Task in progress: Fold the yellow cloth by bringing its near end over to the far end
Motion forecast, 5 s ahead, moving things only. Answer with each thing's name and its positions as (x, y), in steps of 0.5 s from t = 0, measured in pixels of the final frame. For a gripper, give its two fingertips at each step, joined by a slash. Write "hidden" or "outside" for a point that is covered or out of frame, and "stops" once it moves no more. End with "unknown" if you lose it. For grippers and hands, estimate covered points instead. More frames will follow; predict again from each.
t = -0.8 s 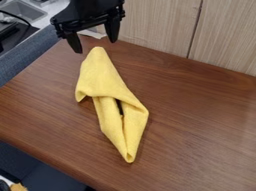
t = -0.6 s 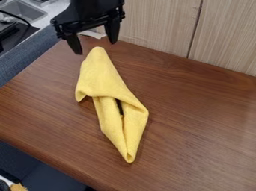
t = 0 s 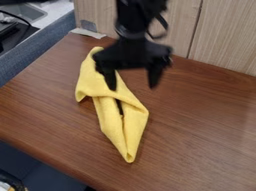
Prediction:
yellow cloth: (112, 102) (112, 102) (112, 102) (112, 102) (112, 102) (114, 98) (113, 83) (113, 78) (112, 72) (110, 74) (109, 74)
black robot gripper: (113, 90)/(152, 89) (115, 127)/(154, 128) (117, 151)/(154, 154) (116, 162)/(146, 166) (126, 165)/(134, 167) (135, 153)/(142, 153) (145, 105)/(152, 105) (129, 77)/(135, 76) (113, 49)/(119, 47) (105, 62)/(110, 61) (103, 67)/(109, 65)

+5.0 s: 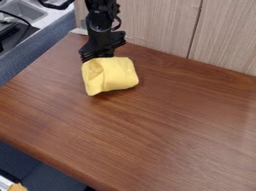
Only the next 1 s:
black robot gripper: (103, 67)/(109, 65) (96, 55)/(110, 50) (89, 44)/(112, 34)

